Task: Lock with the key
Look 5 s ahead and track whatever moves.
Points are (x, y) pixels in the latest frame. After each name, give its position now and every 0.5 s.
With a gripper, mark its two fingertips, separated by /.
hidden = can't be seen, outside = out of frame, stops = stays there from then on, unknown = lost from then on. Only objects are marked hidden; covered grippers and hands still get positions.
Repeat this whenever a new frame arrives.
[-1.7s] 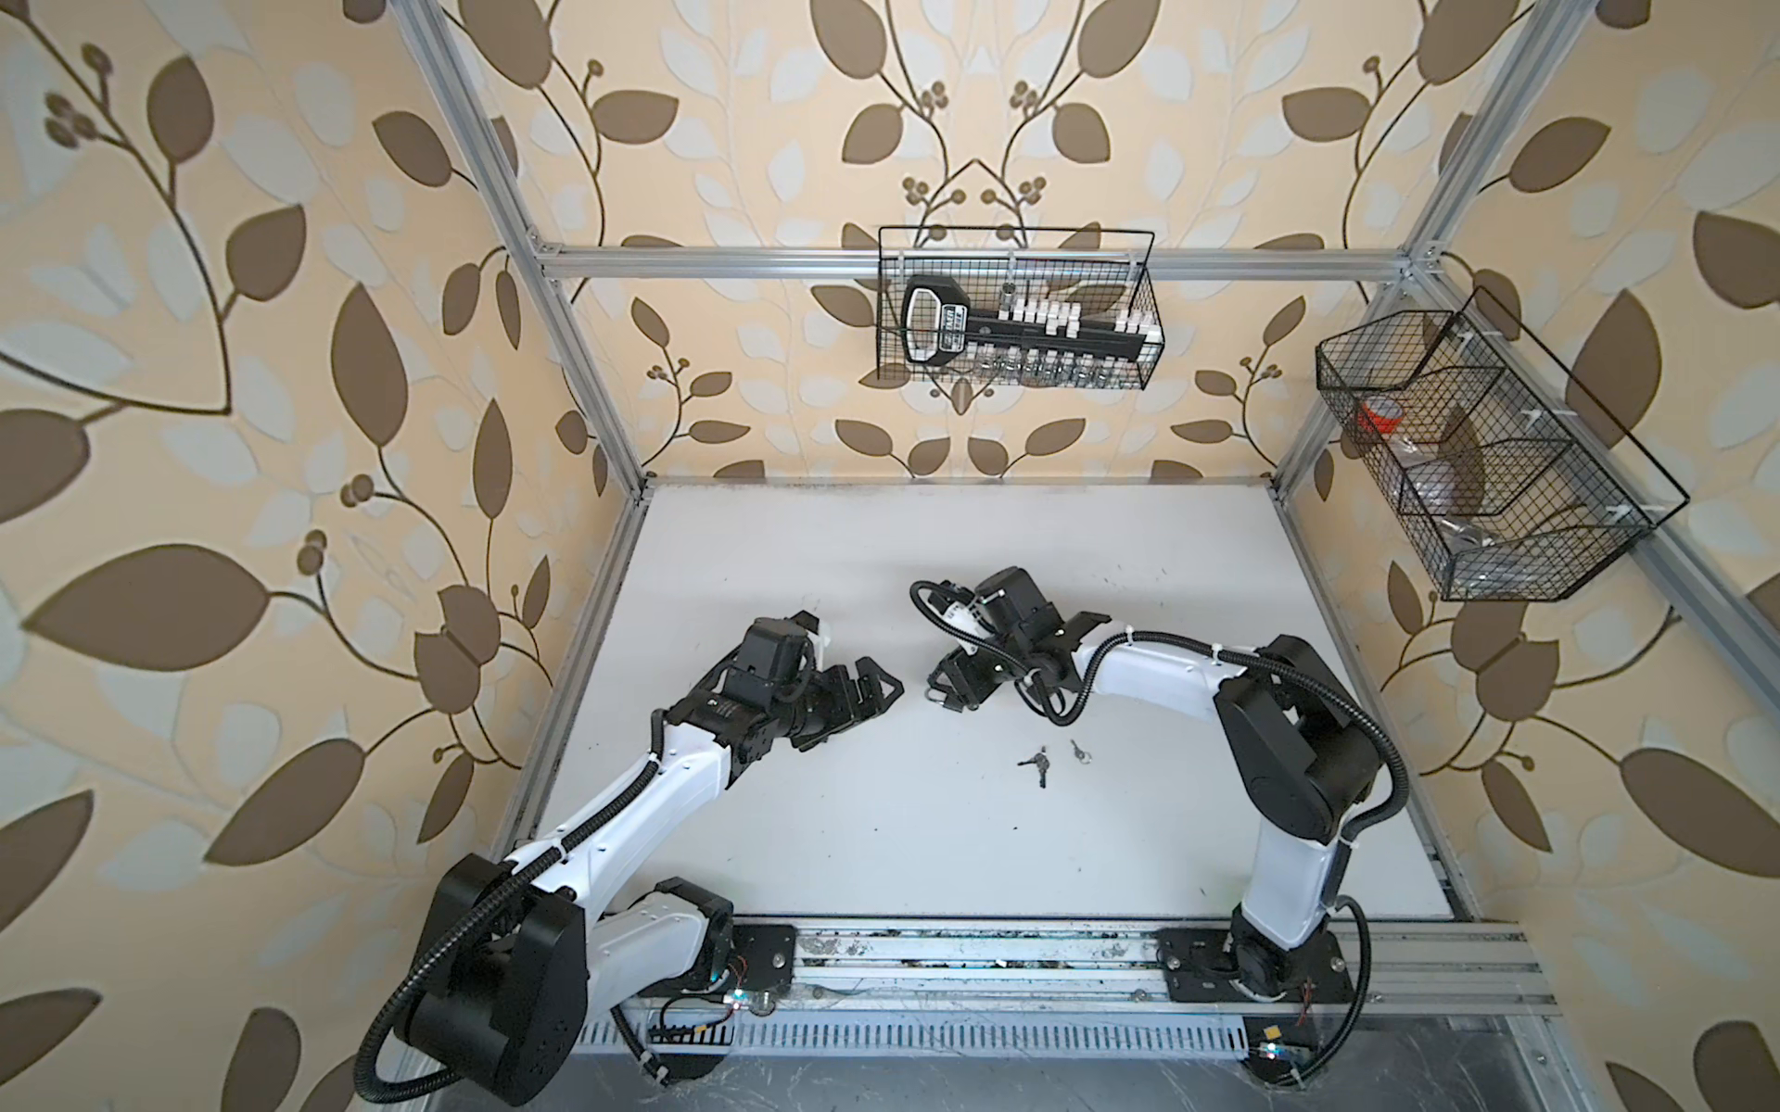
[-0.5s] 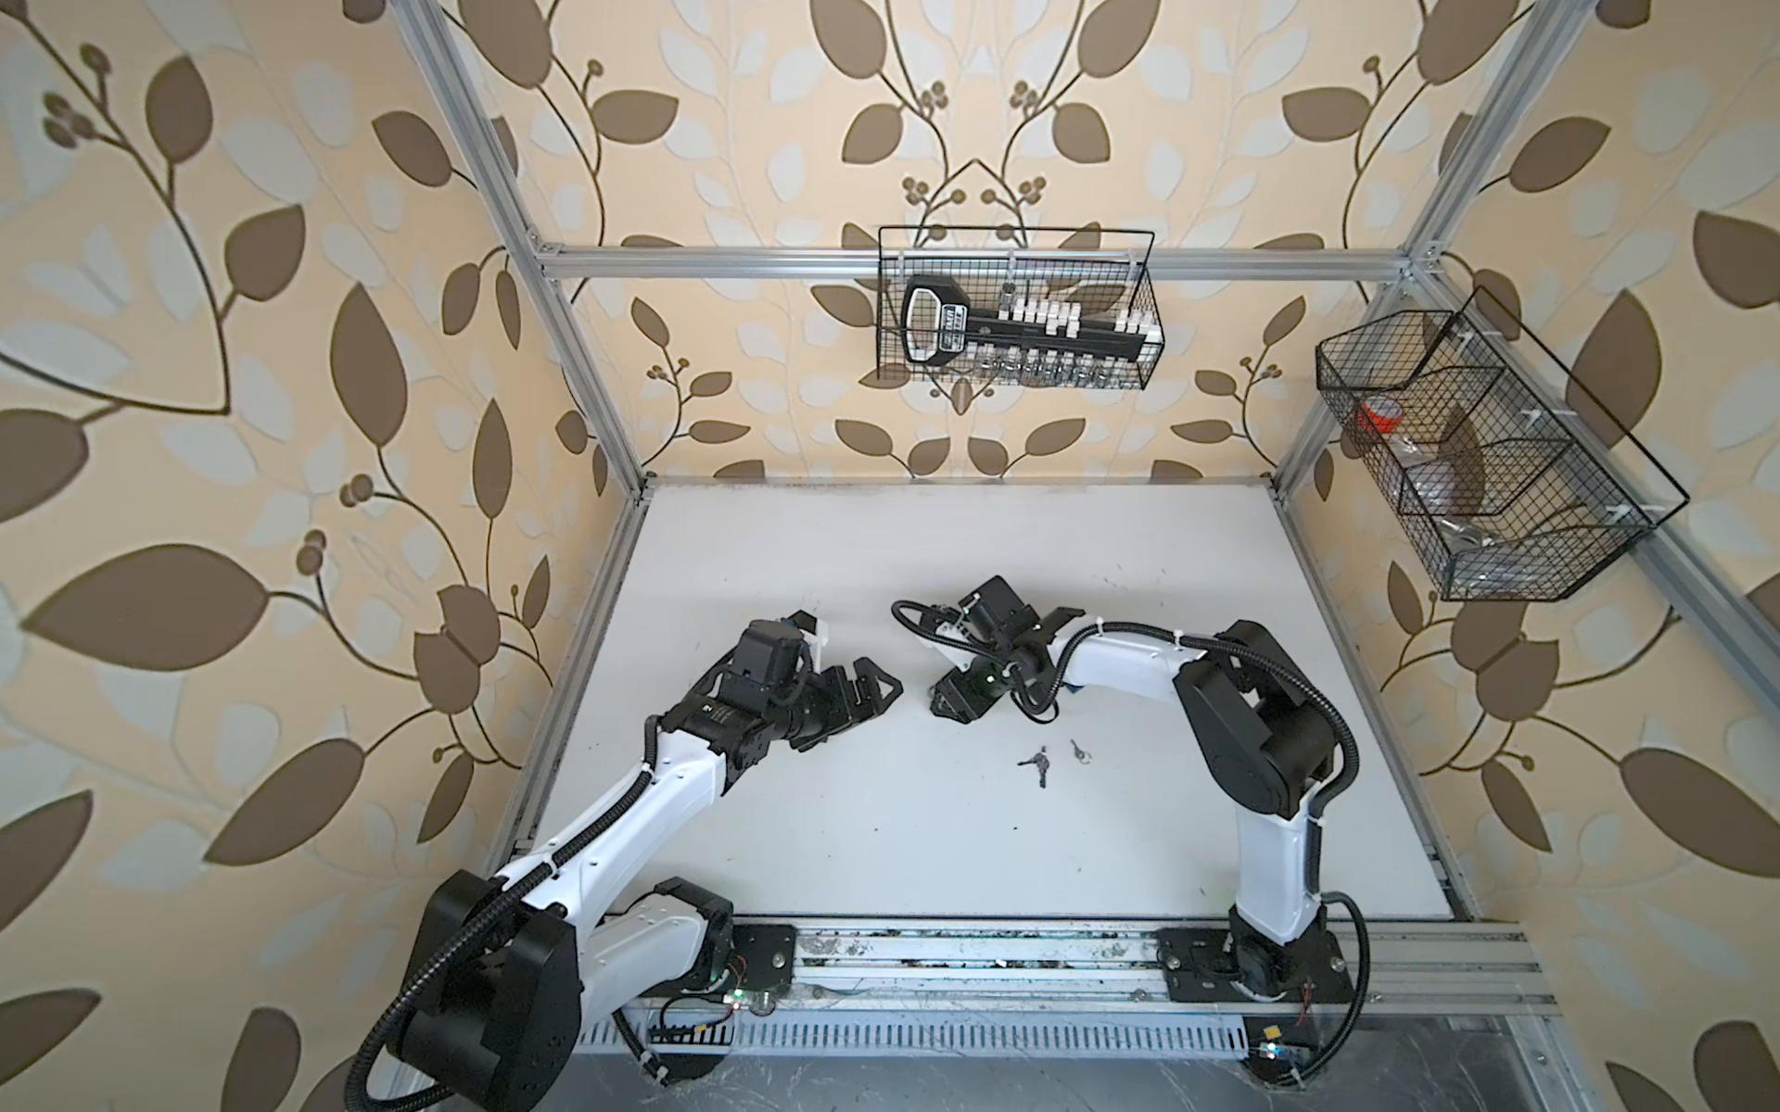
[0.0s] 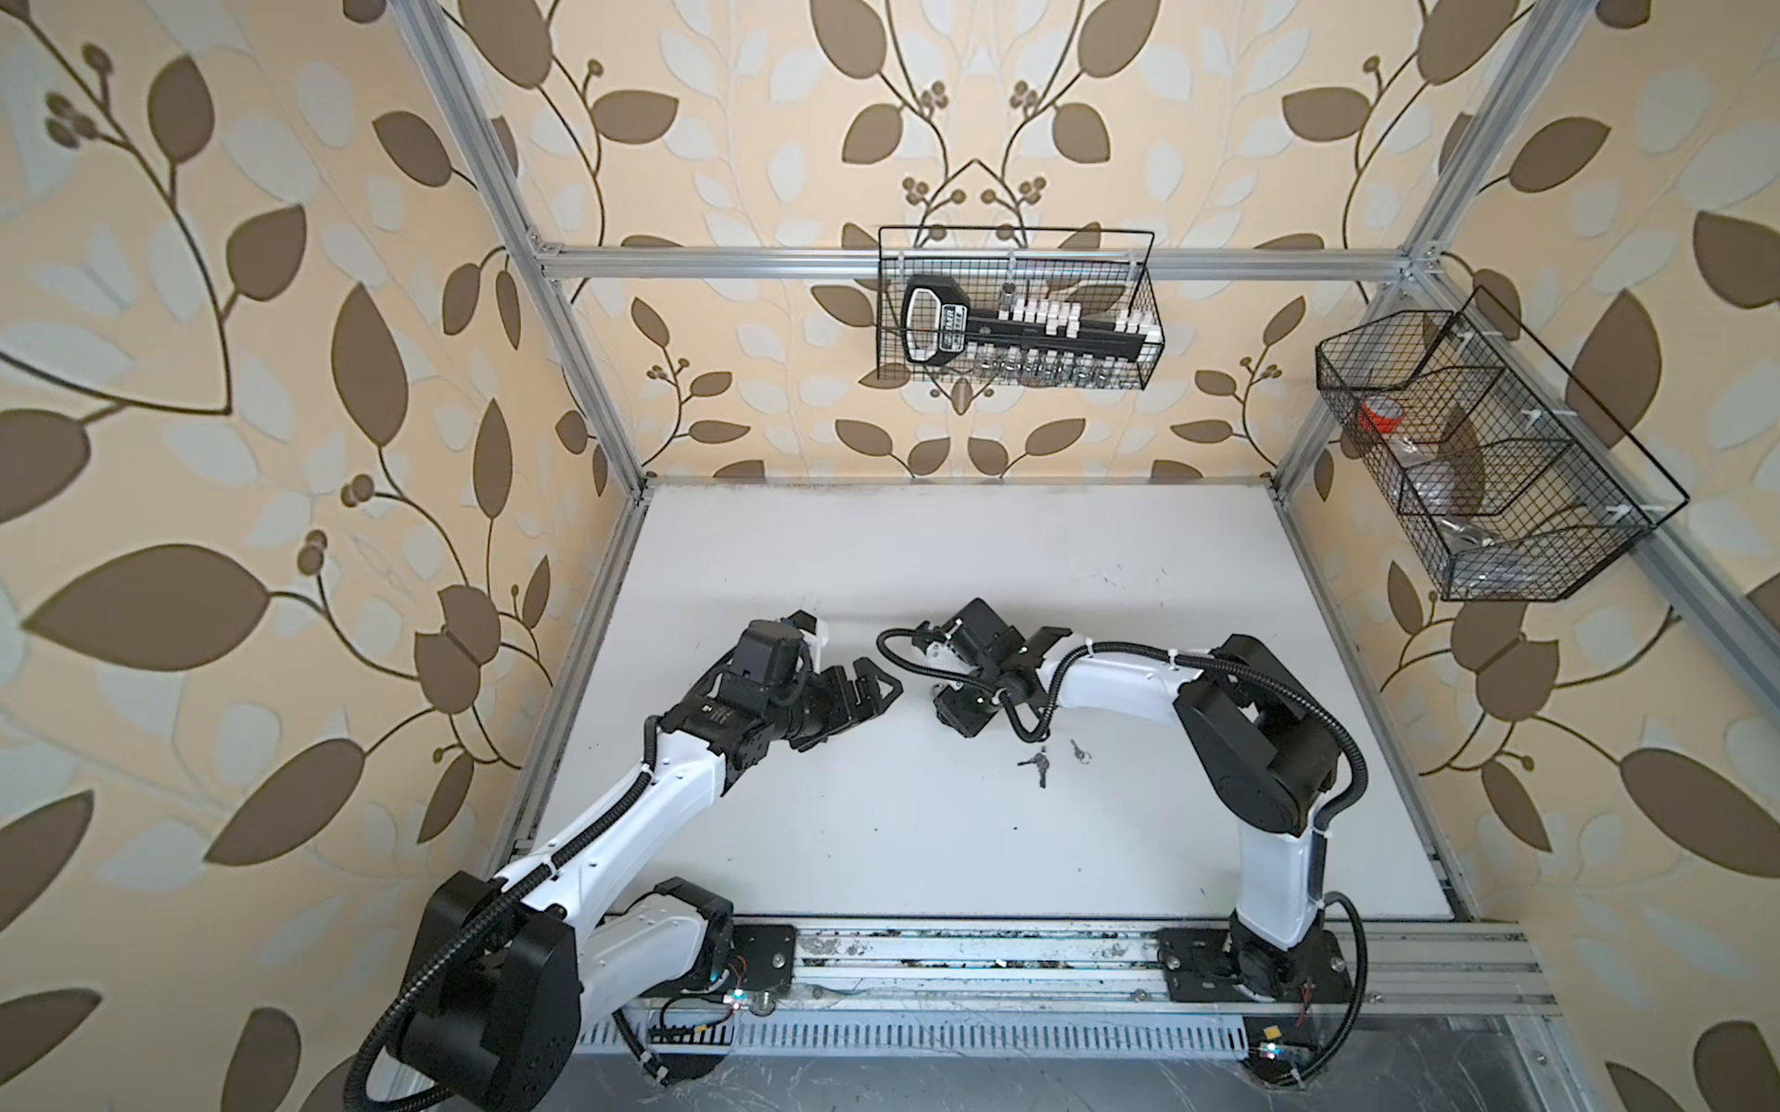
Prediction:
black padlock with silver shackle: hidden hidden (961, 689) (960, 664) (958, 664) (956, 664) (950, 659) (940, 646) (930, 633) (941, 622) (946, 620)
silver keys on a ring: hidden hidden hidden hidden hidden hidden (974, 700) (967, 678) (960, 656) stops
left gripper: (904, 689)/(893, 678) (899, 679)/(888, 670) (911, 657)/(900, 650) (942, 641)/(932, 636) (953, 651)/(946, 649) (952, 651)/(947, 652) (949, 642)/(943, 646) (937, 621)/(930, 629) (925, 600)/(917, 611) (934, 587)/(924, 600) (937, 584)/(926, 598)
right gripper: (951, 723)/(940, 709) (960, 719)/(954, 707) (962, 702)/(962, 689) (955, 677)/(961, 663) (950, 678)/(958, 663) (948, 682)/(957, 663) (949, 680)/(959, 655) (951, 672)/(966, 640) (954, 663)/(973, 625) (946, 646)/(957, 614) (942, 634)/(948, 613)

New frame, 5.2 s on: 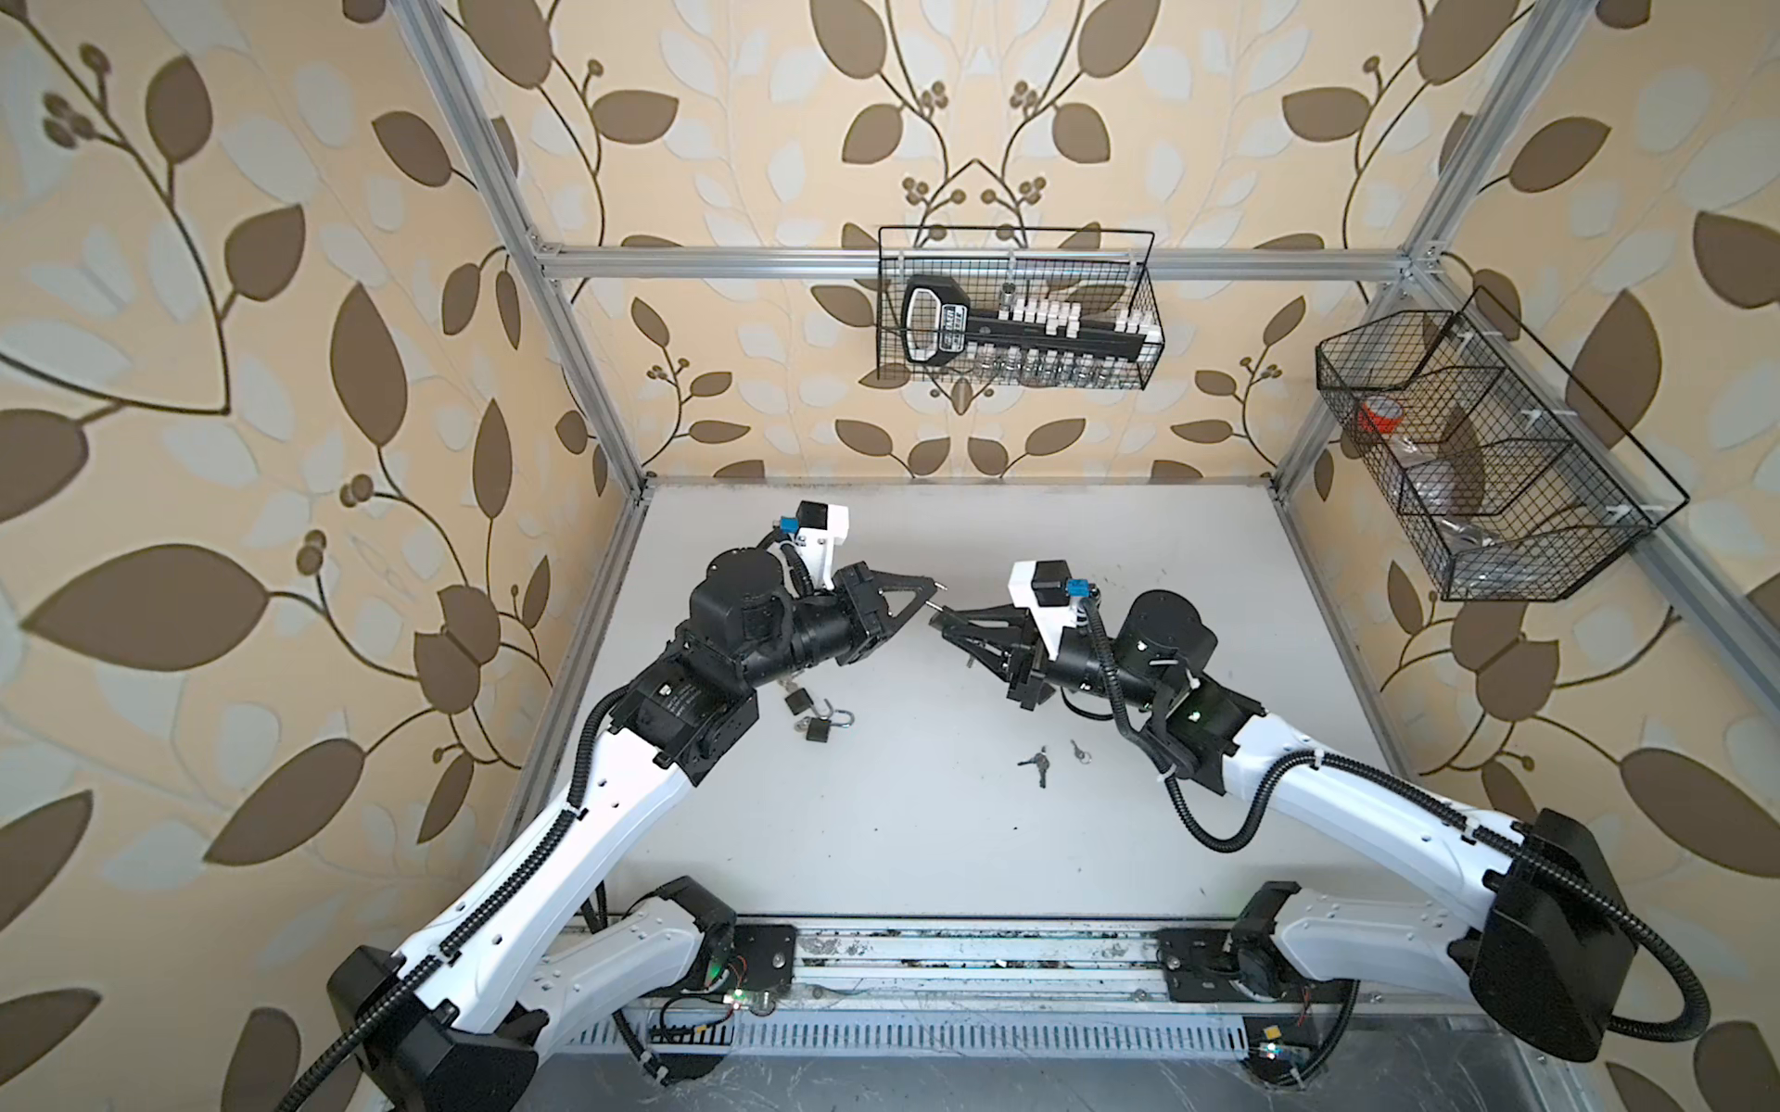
black padlock with silver shackle: (946, 620) (954, 625) (976, 637) (978, 644) (979, 650) (983, 646) (991, 631) (980, 651) stops
left gripper: (937, 584)/(926, 598) (934, 573)/(923, 587) (949, 584)/(935, 592) (957, 587)/(945, 596) (971, 604)/(960, 610) (976, 614)/(965, 620) (967, 614)/(959, 622) (968, 613)/(958, 620) (976, 620)/(967, 627) (976, 613)/(965, 623) (978, 626)/(967, 639)
right gripper: (943, 631)/(948, 614) (951, 639)/(960, 628) (976, 654)/(982, 643) (980, 659)/(987, 648) (979, 664)/(988, 651) (982, 660)/(991, 649) (989, 642)/(997, 631) (980, 663)/(989, 651) stops

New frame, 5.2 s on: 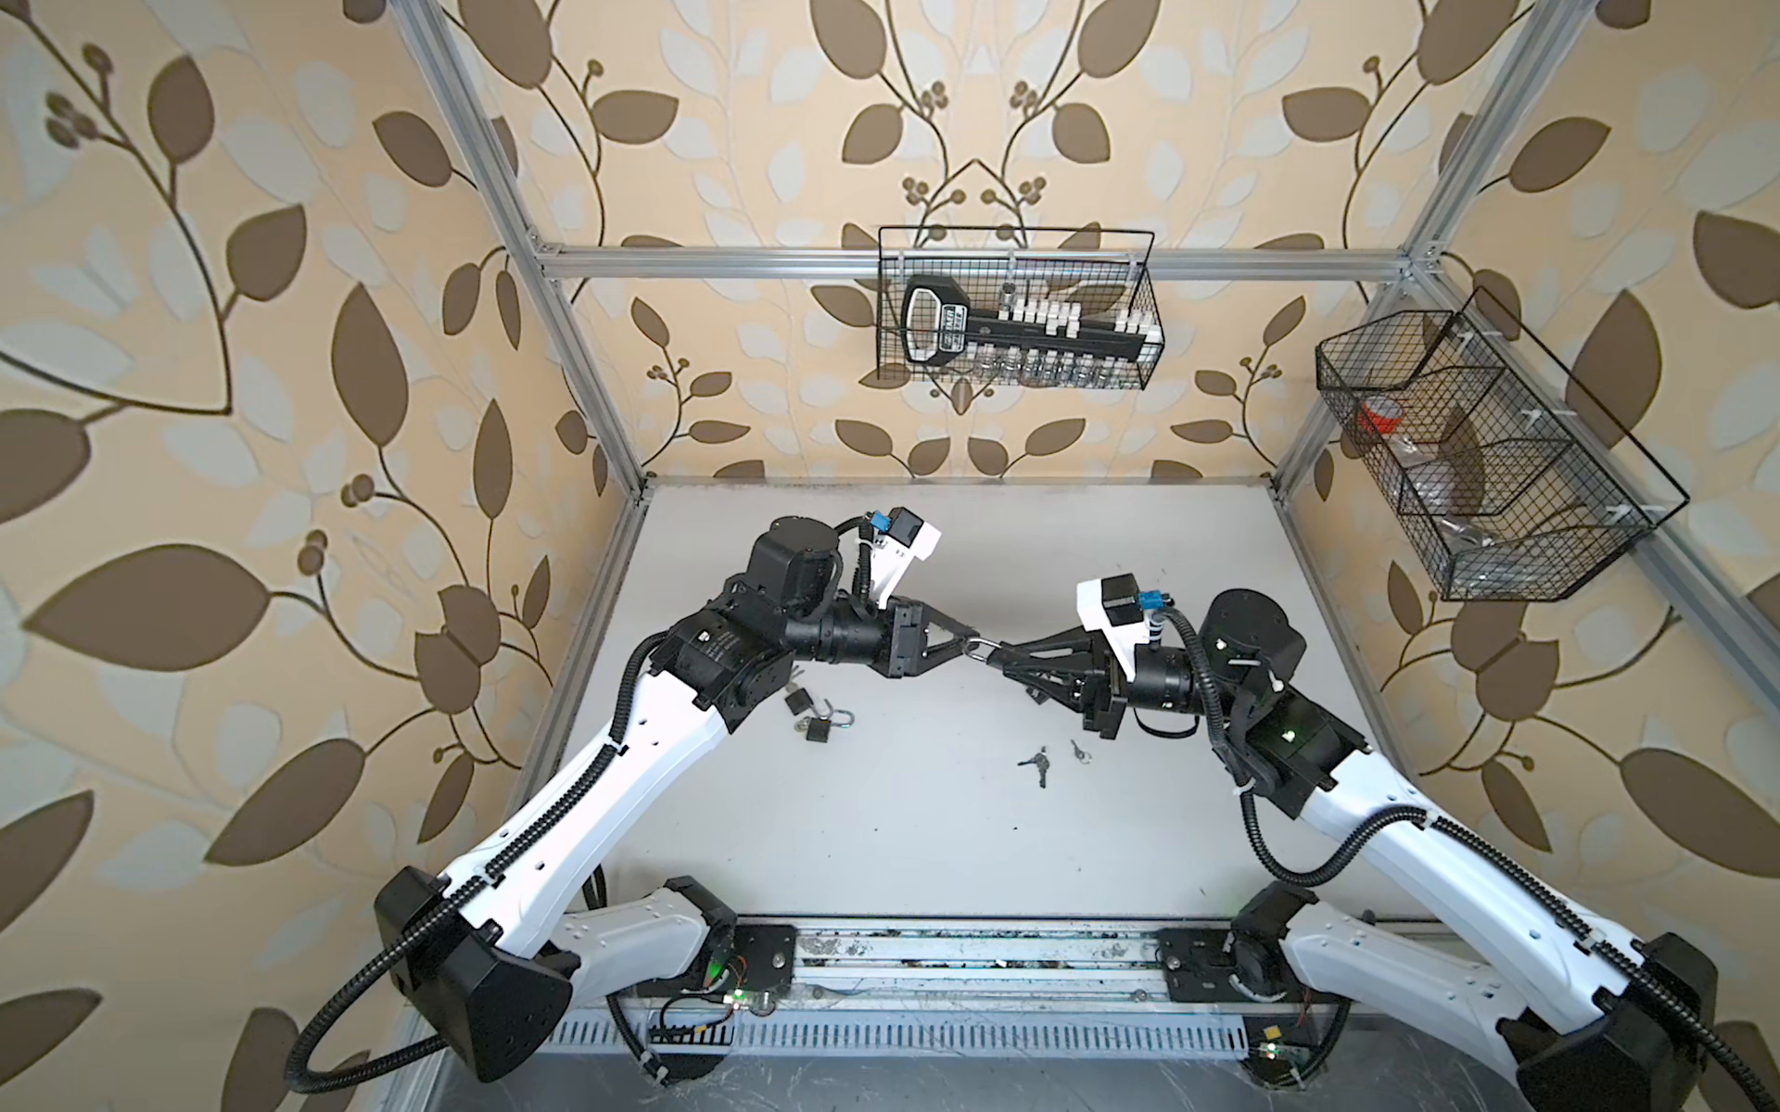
left gripper: (979, 634)/(968, 648) (943, 612)/(934, 625) (959, 624)/(952, 637) (975, 637)/(969, 649) (980, 642)/(976, 651) stops

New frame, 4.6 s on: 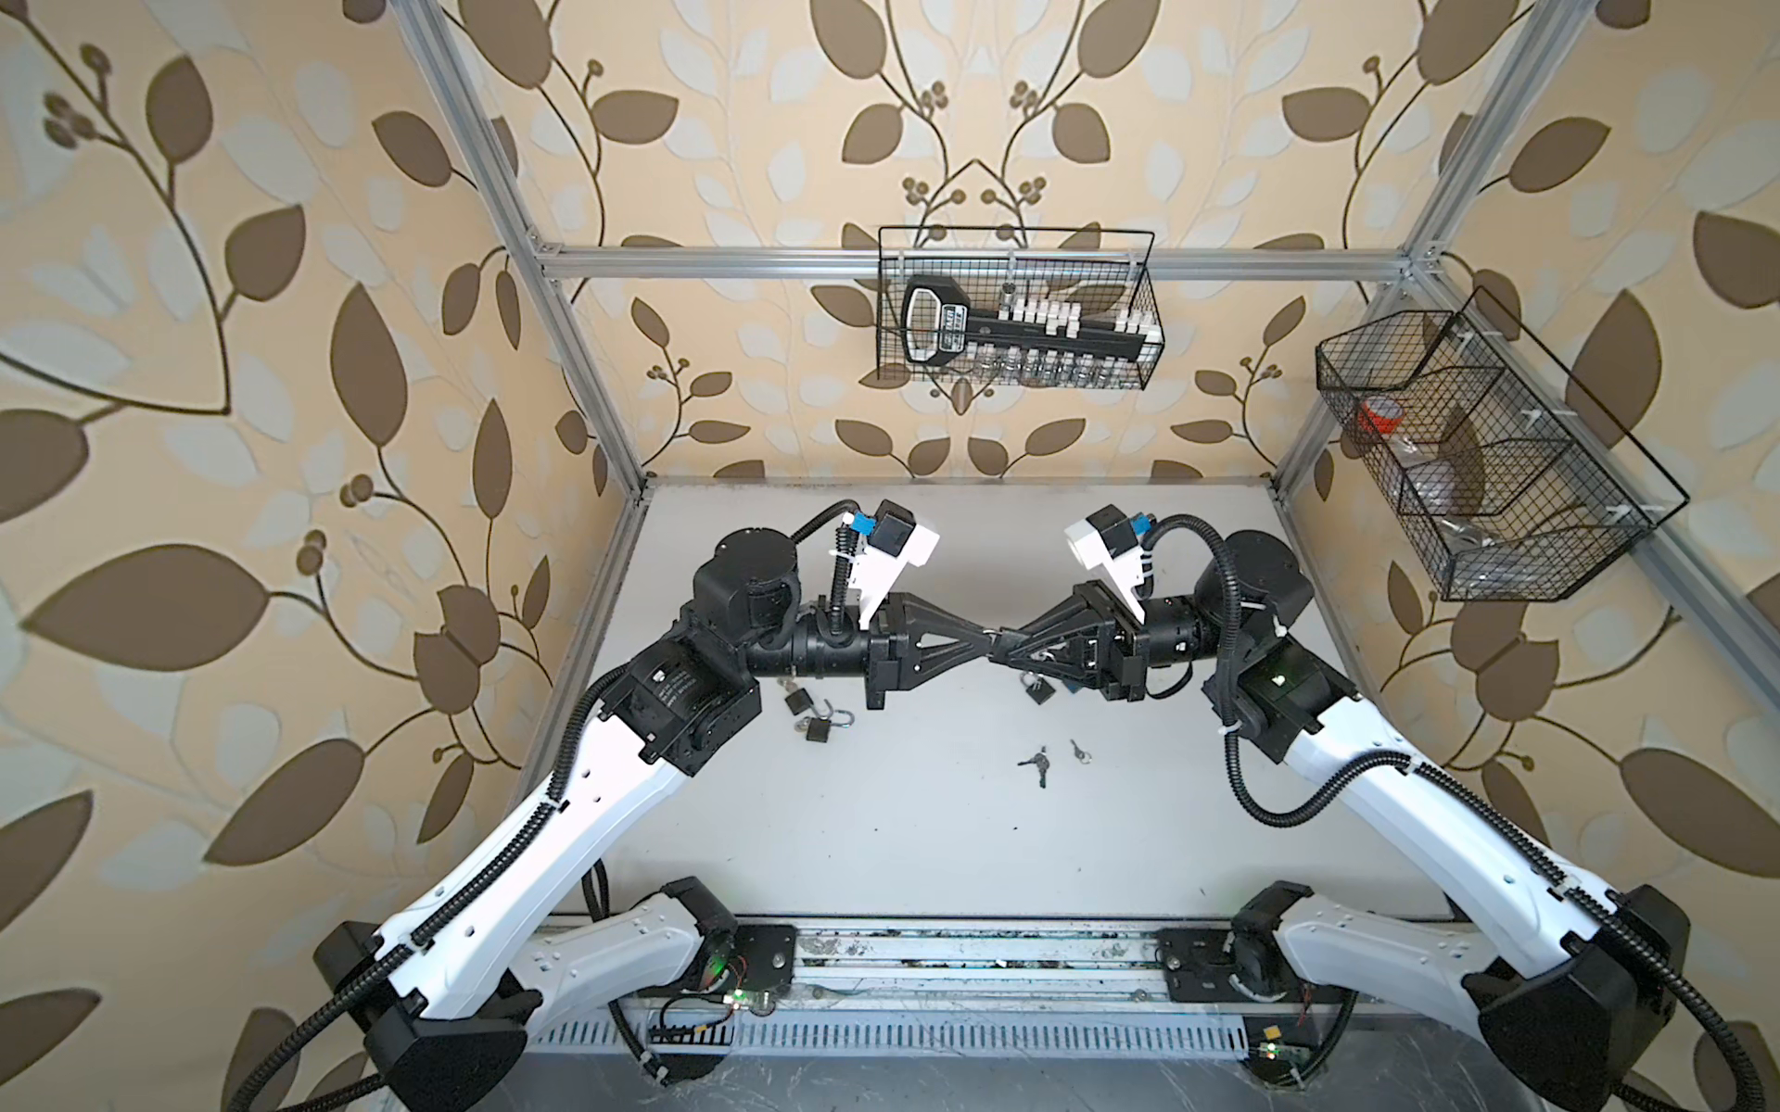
black padlock with silver shackle: (1001, 645) (998, 651) (992, 651) (973, 627) (964, 616) (962, 614) (962, 614) (957, 614) (934, 627) (921, 634) hidden
silver keys on a ring: (1040, 656) (1033, 664) (1022, 665) (1001, 639) (990, 628) (987, 628) (985, 634) (996, 625) (1008, 650) (1013, 687) (1007, 742)
left gripper: (993, 637)/(990, 648) (988, 643)/(986, 652) (981, 643)/(978, 652) (964, 621)/(961, 629) (955, 610)/(953, 619) (954, 609)/(951, 617) (954, 609)/(951, 617) (948, 609)/(946, 617) (929, 621)/(927, 629) (902, 633)/(899, 641) (862, 645)/(859, 653)
right gripper: (990, 656)/(1001, 637) (1004, 662)/(1009, 632) (1012, 666)/(1014, 627) (994, 659)/(1009, 622) (982, 648)/(1000, 617) (977, 636)/(992, 614) (979, 628)/(987, 620) (993, 617)/(998, 609) (1005, 638)/(1011, 630) (1008, 673)/(1014, 664) (998, 728)/(1004, 720)

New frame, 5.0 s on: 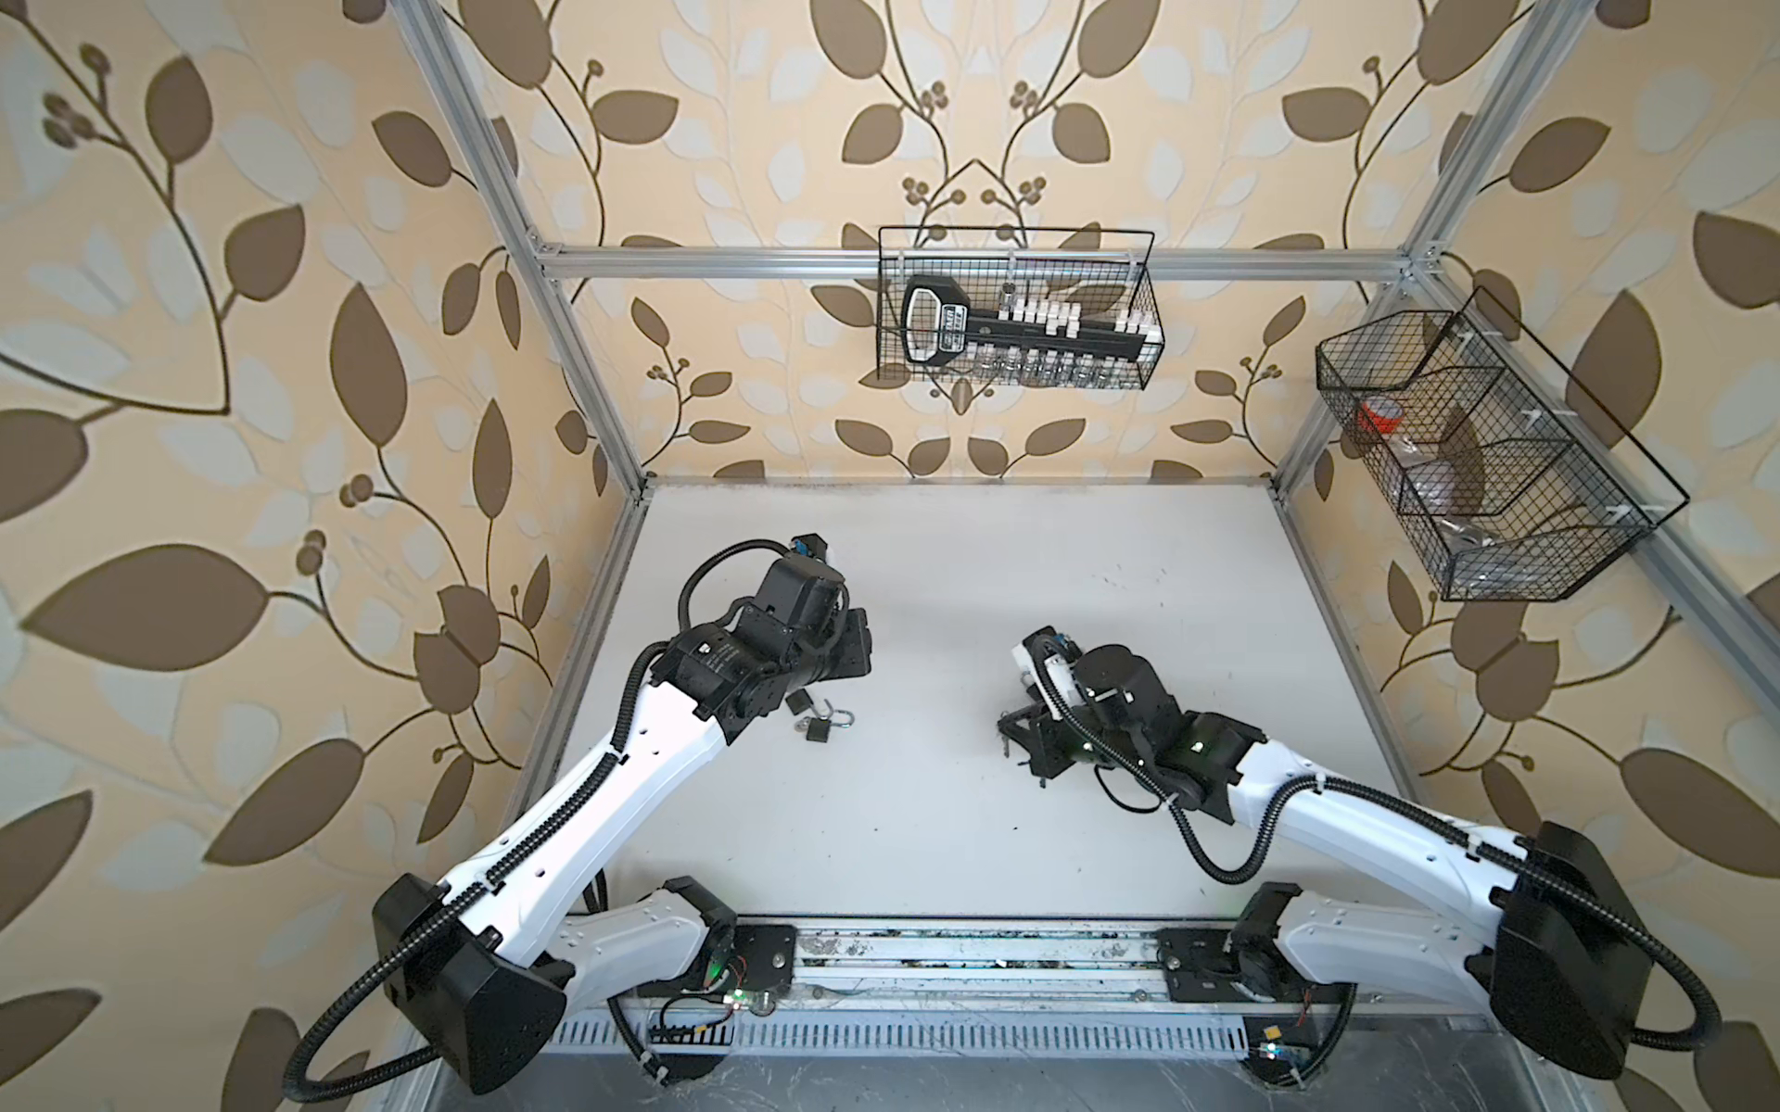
black padlock with silver shackle: hidden hidden hidden hidden (876, 653) (921, 650) (970, 663) (979, 673) (979, 673) (979, 670) hidden
silver keys on a ring: (1007, 742) (1000, 753) (993, 764) stops
left gripper: (862, 645)/(859, 653) (864, 648)/(861, 656) (866, 651)/(863, 659) (868, 653)/(865, 662) (873, 650)/(870, 658) (916, 644)/(913, 653) (961, 656)/(958, 664) (973, 664)/(971, 673) (973, 664)/(971, 673) (973, 659)/(968, 670) (922, 654)/(915, 661)
right gripper: (998, 728)/(1004, 720) (994, 740)/(998, 732) (991, 752)/(992, 744) (987, 762)/(987, 753) (995, 767)/(987, 750) (1002, 715)/(1016, 689) (997, 692)/(1023, 647) (971, 709)/(990, 656) (968, 689)/(982, 664) (965, 684)/(979, 664) (974, 698)/(977, 683)

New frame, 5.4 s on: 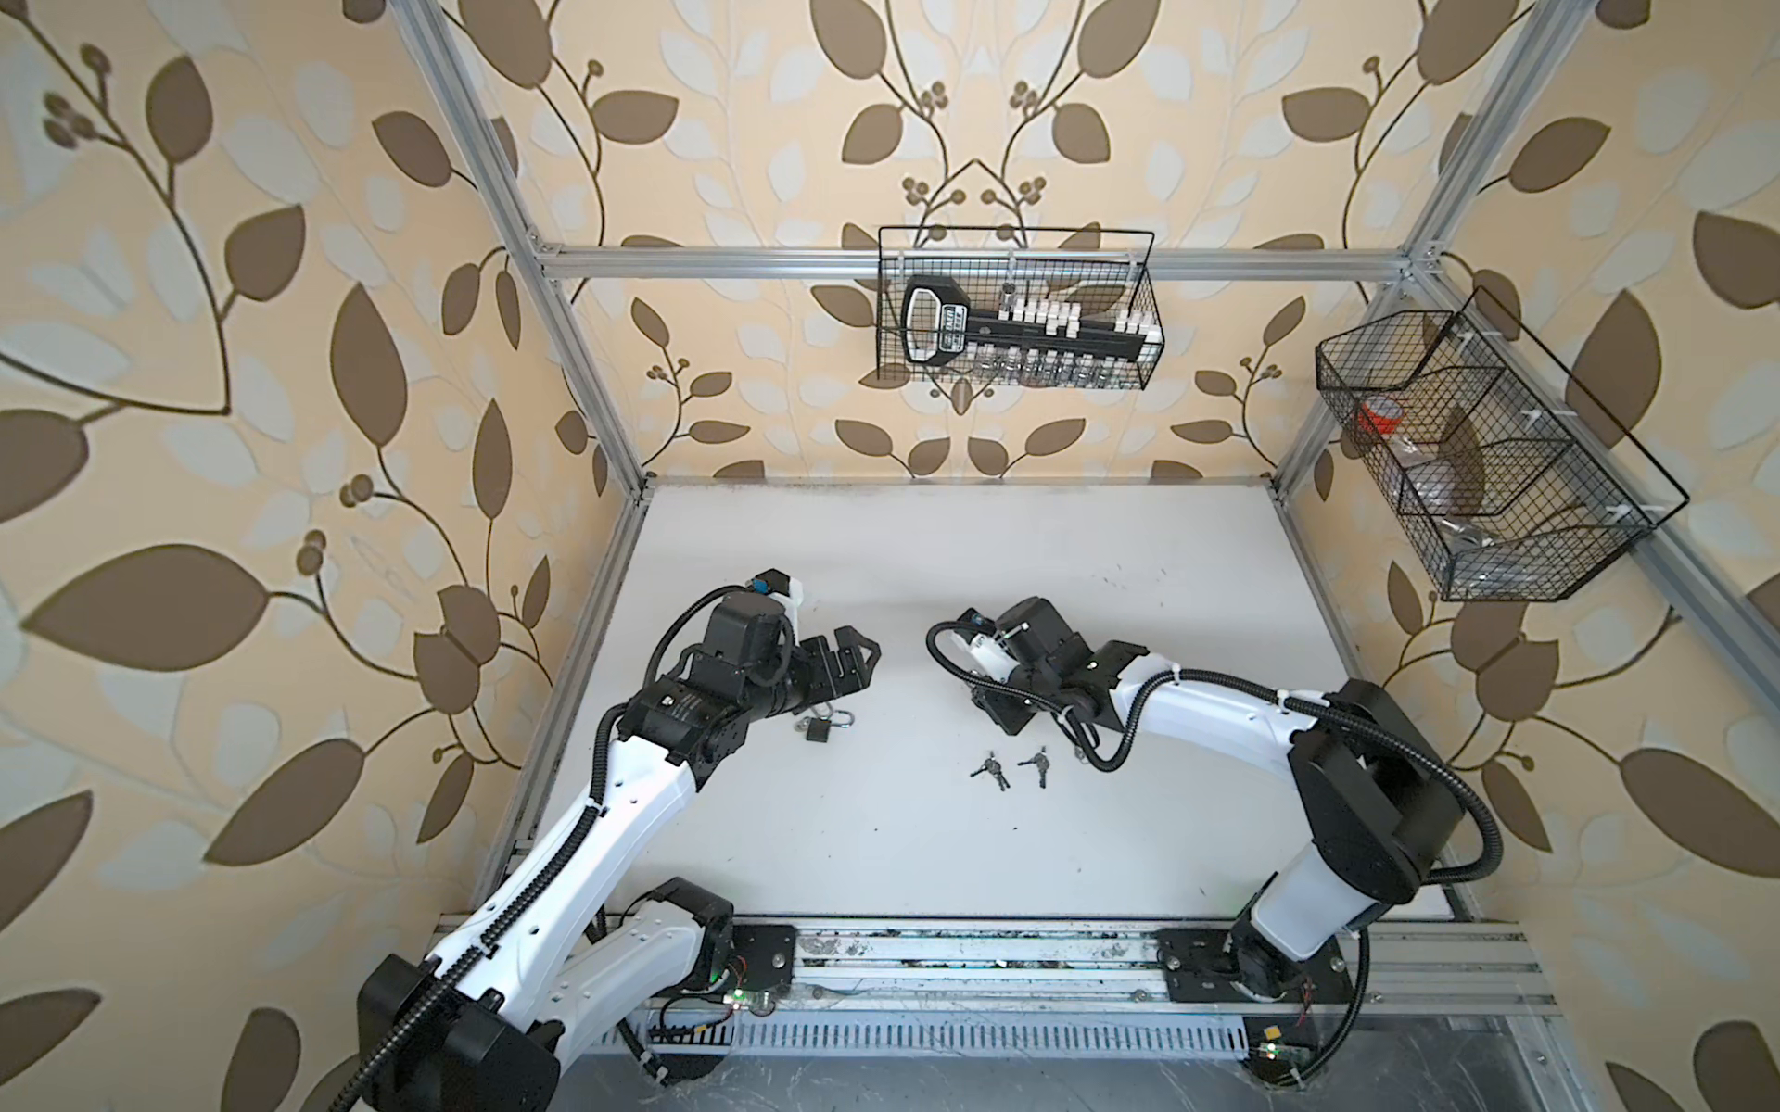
left gripper: (882, 651)/(873, 653) (862, 639)/(854, 639) (862, 639)/(854, 639) (863, 639)/(854, 639) (865, 639)/(857, 639) (822, 639)/(800, 637) (751, 635)/(706, 627) (735, 634)/(682, 628) (739, 636)/(684, 631) (777, 644)/(725, 634) (823, 653)/(776, 637)
right gripper: (982, 709)/(976, 698) (991, 716)/(982, 704) (993, 721)/(984, 706) (997, 724)/(981, 702) (1004, 728)/(979, 698) (952, 735)/(927, 704) (866, 755)/(841, 724) (828, 761)/(801, 731) (819, 755)/(798, 733) (850, 742)/(834, 725) (890, 728)/(879, 714)

